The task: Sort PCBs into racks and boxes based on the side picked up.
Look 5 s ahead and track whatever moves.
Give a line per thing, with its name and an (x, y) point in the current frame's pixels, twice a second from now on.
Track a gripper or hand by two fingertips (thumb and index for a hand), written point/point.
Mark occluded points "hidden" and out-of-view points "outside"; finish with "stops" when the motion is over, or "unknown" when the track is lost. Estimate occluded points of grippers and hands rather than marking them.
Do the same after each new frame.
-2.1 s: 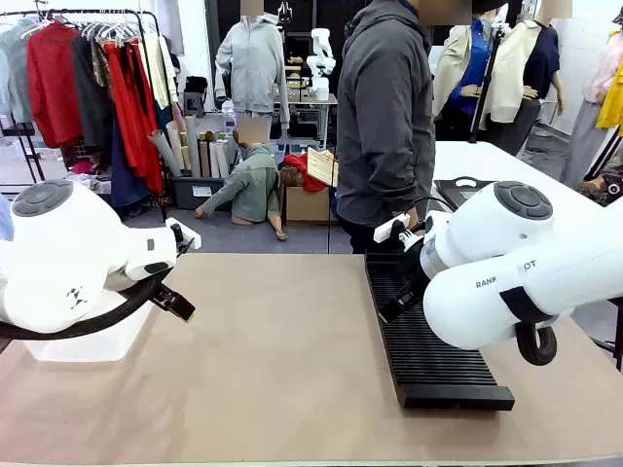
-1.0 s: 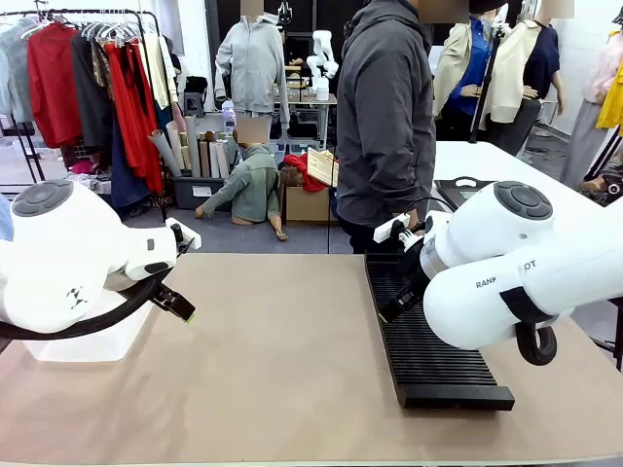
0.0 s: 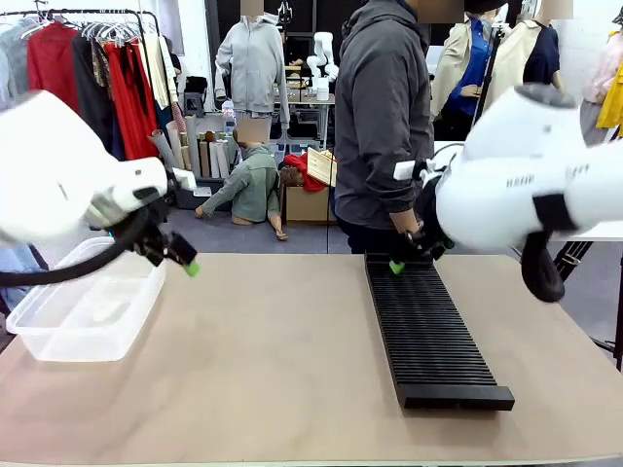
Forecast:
black tray: hidden (490, 201) (482, 196) (461, 183) (408, 199) (340, 213) (290, 227) (278, 235) (287, 240) (284, 236) (281, 233)
green circuit board: hidden hidden hidden (460, 191) (388, 204) (309, 216) (258, 229) (248, 233) (264, 225) (250, 221) (240, 225)
green circuit board: hidden (483, 196) (476, 190) (458, 177) (420, 195) (361, 212) (317, 227) (307, 236) (314, 240) (311, 236) (308, 233)
hand on the left: (426, 238)/(422, 253) (521, 218)/(533, 228) (497, 209)/(503, 217) (458, 195)/(462, 201) (361, 199)/(364, 211) (275, 202)/(266, 216) (246, 215)/(219, 221) (263, 222)/(233, 226) (267, 211)/(245, 216) (253, 203)/(240, 206) (244, 207)/(232, 210)
hand on the right: outside (462, 154)/(469, 163) (466, 171)/(469, 177) (454, 159)/(448, 165) (445, 180)/(441, 187) (395, 201)/(400, 211) (356, 215)/(359, 229) (347, 223)/(349, 239) (353, 226)/(357, 242) (350, 221)/(354, 237) (346, 218)/(350, 234)
robot's left gripper: (195, 271)/(162, 262) (187, 197)/(165, 215) (138, 164)/(132, 201) (82, 171)/(85, 211) (81, 177)/(85, 216) stops
robot's right gripper: (431, 257)/(393, 266) (424, 222)/(399, 205) (475, 206)/(482, 167) (499, 219)/(510, 177) stops

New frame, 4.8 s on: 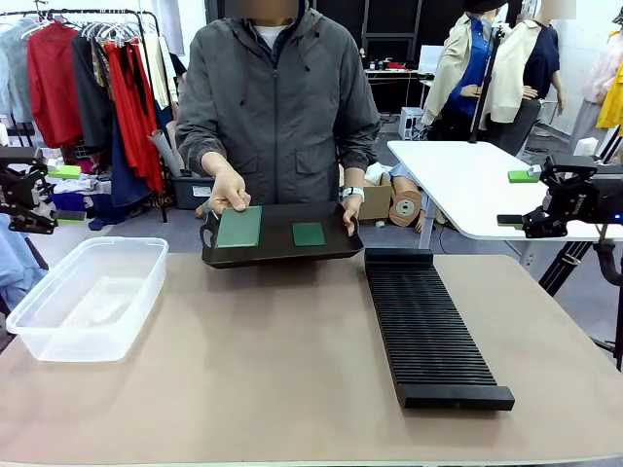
green circuit board: (239, 227) (241, 223) (234, 227) (227, 231) (226, 234) (226, 238) (228, 241) (231, 242) stops
hand on the left: (243, 208)/(232, 211) (244, 205)/(232, 208) (239, 208)/(226, 211) (233, 211)/(220, 214) (232, 216)/(219, 218) (232, 219)/(220, 221) (234, 222)/(221, 224) stops
robot's left gripper: (81, 176)/(85, 216) (90, 185)/(94, 223) (121, 210)/(128, 245) (144, 230)/(154, 262) (169, 227)/(178, 257) (192, 225)/(200, 252) (217, 227)/(223, 253) (222, 225)/(228, 249) (231, 231)/(233, 242) (233, 236)/(233, 237) (233, 237)/(233, 238)

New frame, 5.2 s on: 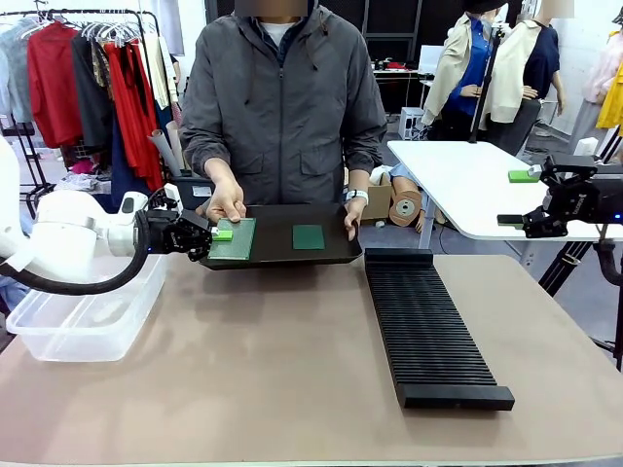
green circuit board: (233, 238) (233, 238) (233, 238) (233, 238) (232, 238) (228, 236) (187, 231) (140, 229) (111, 236) (106, 255) (101, 274)
hand on the left: (237, 220)/(225, 222) (222, 220)/(211, 223) (207, 220)/(198, 223) (209, 226)/(200, 227) (206, 223)/(197, 226) (204, 220)/(196, 225) (206, 224)/(197, 227) (207, 226)/(198, 227) (208, 224)/(199, 226) (212, 222)/(203, 225) (216, 219)/(208, 224)
robot's left gripper: (233, 238)/(233, 238) (232, 237)/(233, 238) (232, 237)/(233, 238) (232, 237)/(233, 238) (232, 238)/(232, 238) (228, 235)/(228, 236) (187, 229)/(187, 229) (136, 230)/(135, 231) (107, 229)/(107, 229) (103, 251)/(102, 251) (102, 272)/(101, 272)

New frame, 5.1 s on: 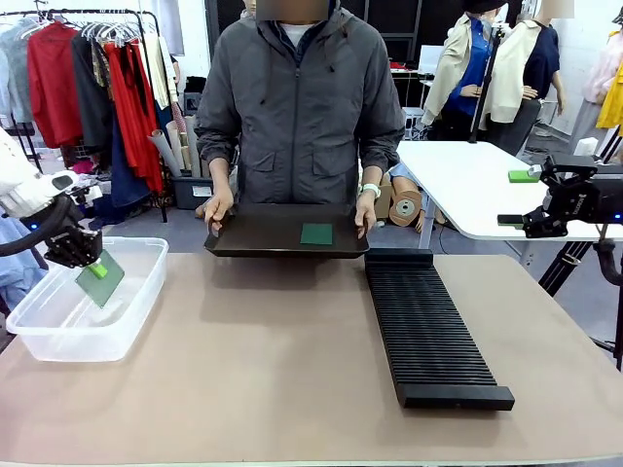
black tray: (287, 231) (282, 233) (274, 234) stops
green circuit board: (100, 278) (107, 291) (112, 298) (112, 300) (108, 309) stops
green circuit board: (316, 233) (312, 236) (306, 237) (306, 238) (304, 233) (307, 233) (309, 233) (297, 226) (279, 215) (268, 213) (270, 210)
hand on the left: (217, 219)/(208, 224) (213, 221)/(205, 225) (203, 223)/(195, 226) stops
hand on the right: (358, 223)/(360, 237) (313, 214)/(335, 228) (291, 225)/(325, 233) (293, 227)/(324, 231) (296, 225)/(319, 228) (308, 219)/(316, 221) (309, 215)/(317, 217) (297, 207)/(306, 209) (279, 195)/(288, 197) (269, 191)/(278, 194) (270, 188)/(280, 191)
robot's left gripper: (102, 275)/(101, 275) (109, 288)/(109, 289) (115, 297)/(113, 298) (124, 284)/(109, 291) (125, 267)/(95, 277) (123, 257)/(91, 265) (123, 257)/(91, 266) (127, 215)/(102, 238) (112, 173)/(105, 212) (109, 167)/(110, 211) (109, 169)/(111, 212)

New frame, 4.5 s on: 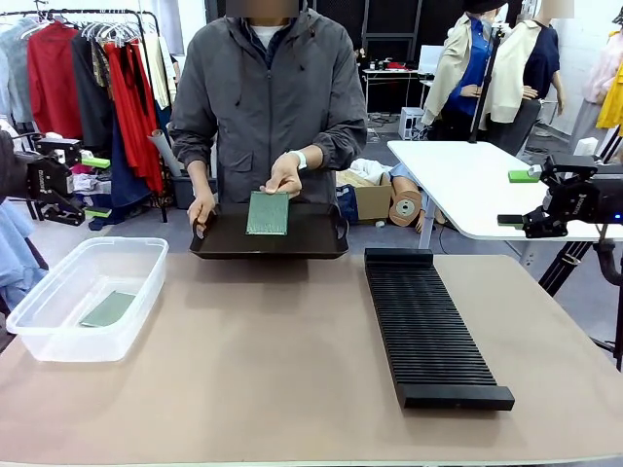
green circuit board: (268, 213) (270, 210) (272, 208) (273, 211) (272, 215) (269, 217) (267, 219) (267, 223) (267, 227) stops
hand on the right: (269, 191)/(278, 194) (270, 188)/(280, 191) (272, 186)/(282, 189) (273, 189)/(283, 191) (273, 193)/(282, 195) (271, 195)/(280, 197) (269, 197)/(279, 199) (269, 200)/(278, 202) (268, 204)/(278, 206) stops
robot's left gripper: (109, 167)/(110, 211) (109, 169)/(111, 212) (109, 169)/(111, 212) (121, 175)/(124, 216) (158, 193)/(162, 230) (191, 199)/(199, 232) (212, 215)/(219, 247) (246, 216)/(249, 247) (260, 213)/(265, 242) (266, 219)/(269, 239) (270, 223)/(271, 230)

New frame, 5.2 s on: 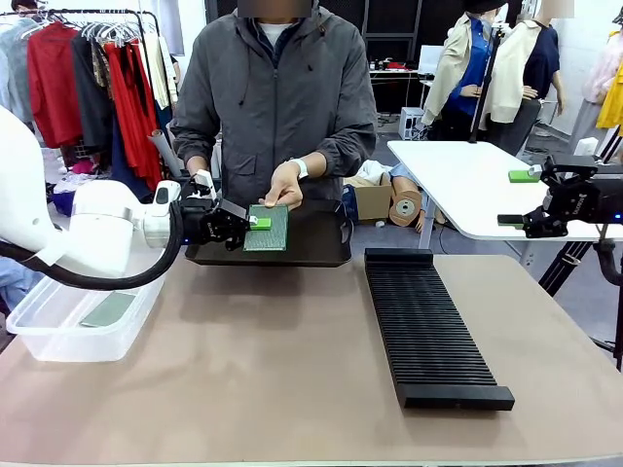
green circuit board: (266, 228) (266, 229) (266, 229) (266, 229) (257, 223) (246, 216) (236, 209) (193, 204) (137, 211) (103, 233) (96, 243)
hand on the right: (268, 205)/(277, 206) (268, 206)/(277, 207) (268, 206)/(277, 207) (329, 212)/(333, 222) (341, 213)/(343, 225) (342, 212)/(340, 226) (343, 212)/(337, 227) (345, 212)/(338, 226) (346, 214)/(339, 228) (350, 217)/(343, 231) (355, 219)/(349, 234)
robot's left gripper: (271, 225)/(271, 227) (271, 227)/(272, 228) (271, 227)/(271, 228) (271, 227)/(271, 228) (271, 227)/(271, 228) (271, 227)/(271, 228) (250, 208)/(250, 209) (199, 202)/(199, 202) (142, 212)/(141, 213) (106, 236)/(105, 236) (103, 247)/(102, 247)

